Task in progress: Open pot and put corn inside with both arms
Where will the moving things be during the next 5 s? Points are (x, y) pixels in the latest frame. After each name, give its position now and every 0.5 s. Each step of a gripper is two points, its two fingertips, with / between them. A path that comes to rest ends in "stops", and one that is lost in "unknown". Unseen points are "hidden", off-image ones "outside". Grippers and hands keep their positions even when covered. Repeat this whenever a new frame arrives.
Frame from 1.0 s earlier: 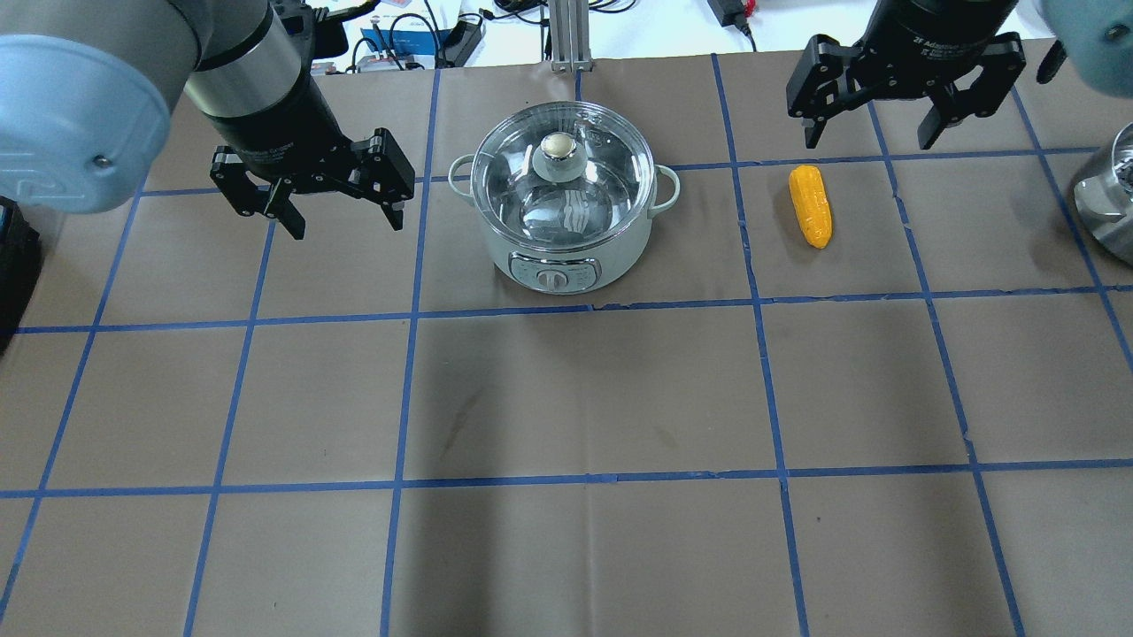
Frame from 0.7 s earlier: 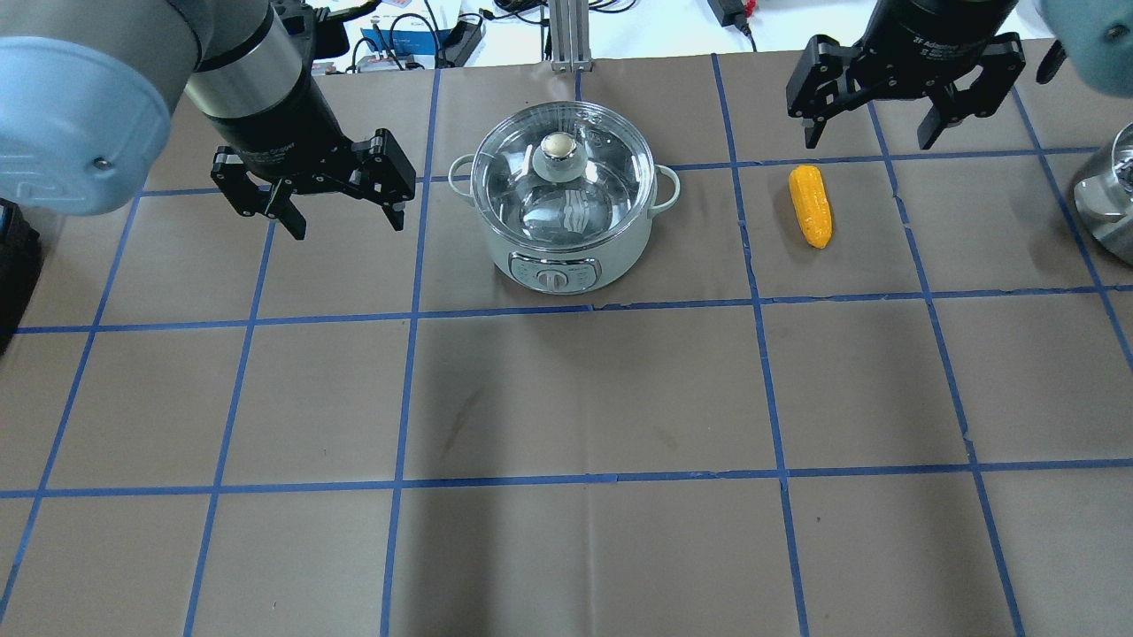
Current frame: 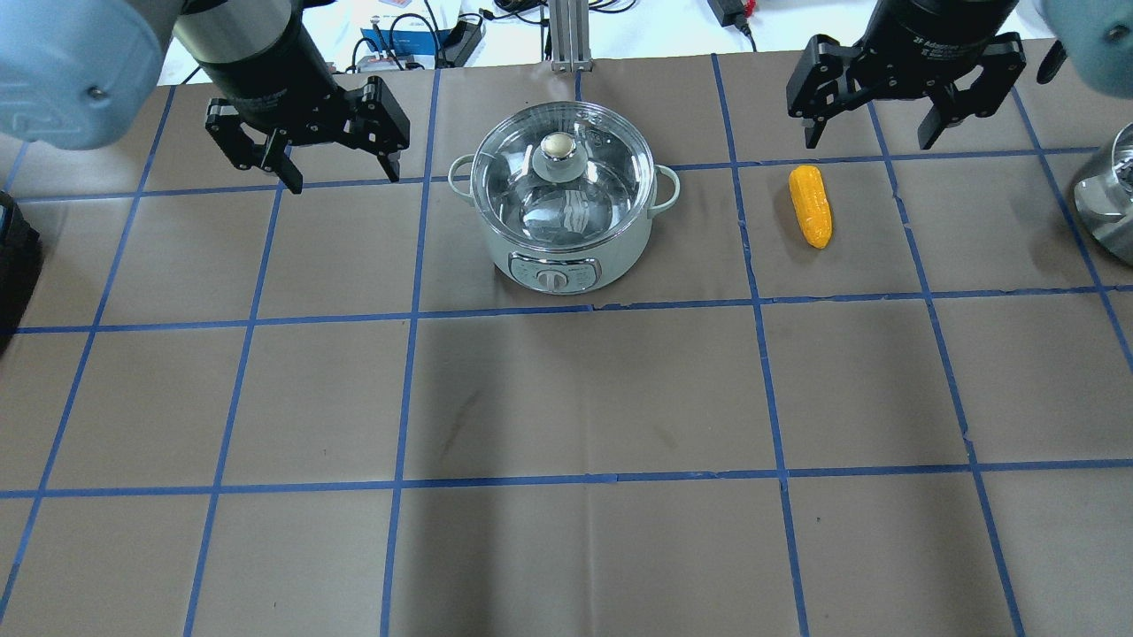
glass pot lid with knob: (563, 172) (563, 172) (563, 172) (563, 172) (562, 171) (558, 168) (509, 137) (411, 161) (330, 197) (343, 227) (343, 227)
robot's left gripper: (306, 187)/(394, 177) (428, 113)/(510, 109) (506, 141)/(575, 141) (515, 153)/(582, 152) (517, 153)/(581, 152) (534, 151)/(570, 149) (483, 117)/(522, 114) (336, 131)/(371, 128) (306, 183)/(337, 180) (307, 212)/(353, 205) (273, 171)/(335, 163)
robot's right gripper: (814, 139)/(918, 140) (814, 138)/(918, 139) (813, 139)/(917, 139) (814, 140)/(918, 141) (814, 140)/(917, 141) (814, 140)/(917, 141) (813, 140)/(917, 141) (821, 141)/(923, 140) (844, 138)/(928, 131) (790, 151)/(853, 144) (780, 169)/(835, 164)

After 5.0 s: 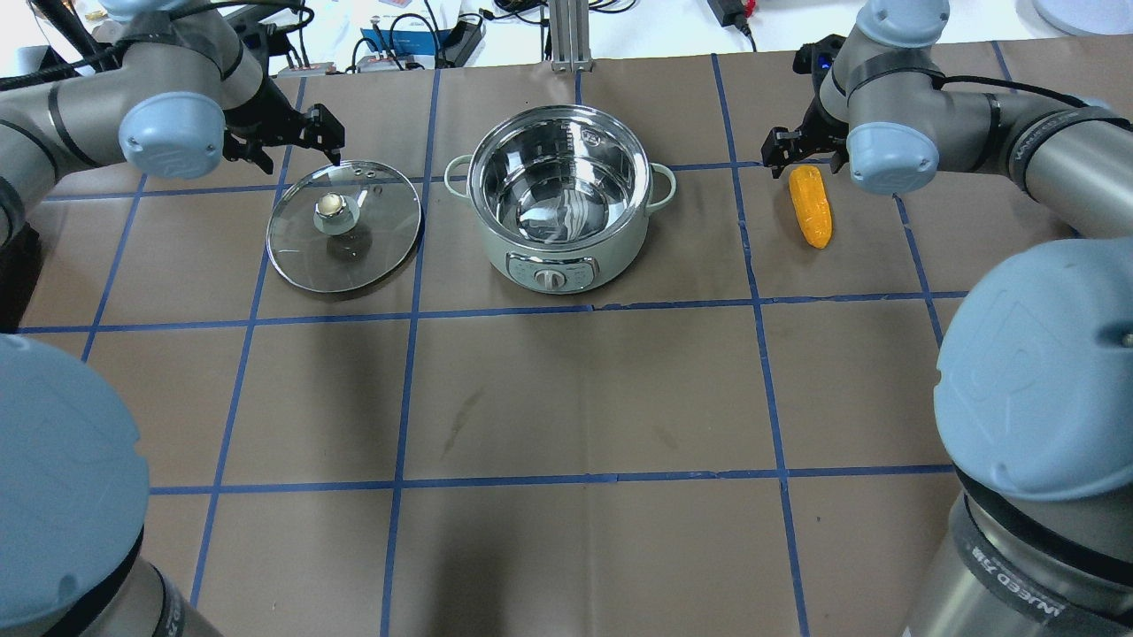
yellow corn cob: (811, 205) (811, 205) (814, 204) (774, 150) (637, 145) (568, 157) (567, 173) (573, 187) stops
robot's left gripper: (273, 171)/(335, 163) (213, 166)/(292, 156) (208, 176)/(298, 169) (231, 208)/(319, 199) (236, 214)/(325, 213) stops
robot's right gripper: (780, 169)/(835, 164) (790, 188)/(830, 186) (801, 194)/(824, 193) (755, 134)/(781, 133) (613, 125)/(640, 124) (557, 143)/(582, 142) (556, 162)/(580, 160) (549, 165)/(599, 162) (563, 122)/(638, 117) (725, 114)/(824, 114) (777, 182)/(882, 179)

